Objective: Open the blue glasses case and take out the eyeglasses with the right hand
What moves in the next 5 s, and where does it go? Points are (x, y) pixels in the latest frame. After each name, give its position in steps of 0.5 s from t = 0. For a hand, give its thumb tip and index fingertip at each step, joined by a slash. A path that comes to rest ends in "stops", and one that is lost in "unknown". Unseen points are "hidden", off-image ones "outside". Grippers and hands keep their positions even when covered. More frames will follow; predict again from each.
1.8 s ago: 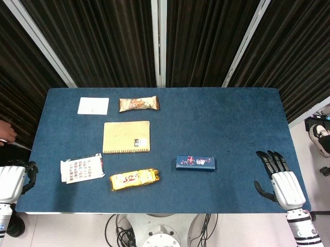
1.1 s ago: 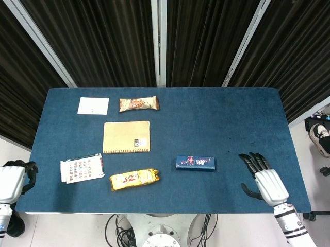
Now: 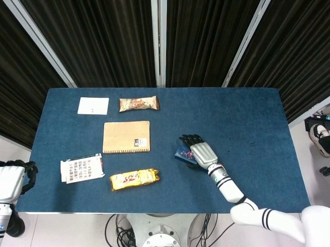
blue glasses case: (193, 157) (200, 148) (202, 145) (197, 144) (195, 143) (197, 144) (197, 144) (198, 144) stops
right robot hand: (187, 165)/(179, 138) (196, 142)/(193, 115) (212, 144)/(209, 117) (193, 154)/(185, 128) (178, 154)/(167, 128) (191, 154)/(180, 132) (197, 152)/(187, 136) (197, 151)/(188, 138) (197, 150)/(189, 138) (198, 149)/(189, 138) (196, 146)/(186, 132)

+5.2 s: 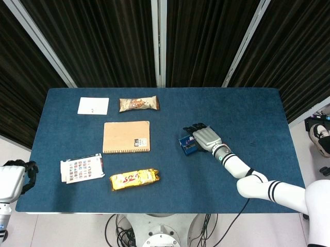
blue glasses case: (198, 140) (197, 138) (196, 136) (195, 136) (195, 136) (196, 137) (189, 151) (176, 157) (176, 157) (178, 160) (178, 163)
thin-framed eyeglasses: (199, 142) (199, 142) (199, 142) (199, 142) (199, 142) (198, 145) (181, 151) (171, 151) (171, 151) (173, 152) (175, 154)
right robot hand: (195, 144)/(184, 129) (191, 134)/(181, 119) (205, 135)/(197, 118) (216, 139)/(209, 123) (216, 137)/(207, 121) (216, 149)/(206, 136) (190, 168)/(177, 154) (175, 160)/(161, 147) (178, 145)/(166, 132) (184, 149)/(173, 132) (183, 155)/(174, 138)

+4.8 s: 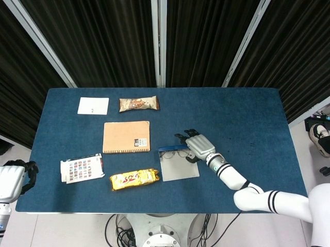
blue glasses case: (178, 163) (178, 163) (180, 163) (182, 152) (185, 146) (187, 142) stops
thin-framed eyeglasses: (175, 154) (175, 154) (176, 153) (178, 145) (184, 148) (189, 151) (189, 151) (189, 151) (184, 156) (172, 168) (164, 177)
right robot hand: (186, 157)/(175, 135) (178, 150)/(173, 142) (179, 149)/(174, 143) (181, 140)/(177, 134) (184, 137)/(179, 126) (188, 137)/(183, 124) (194, 151)/(189, 141) (191, 149)/(188, 143) (185, 153)/(183, 150) (172, 166)/(169, 164) (165, 173)/(159, 171)

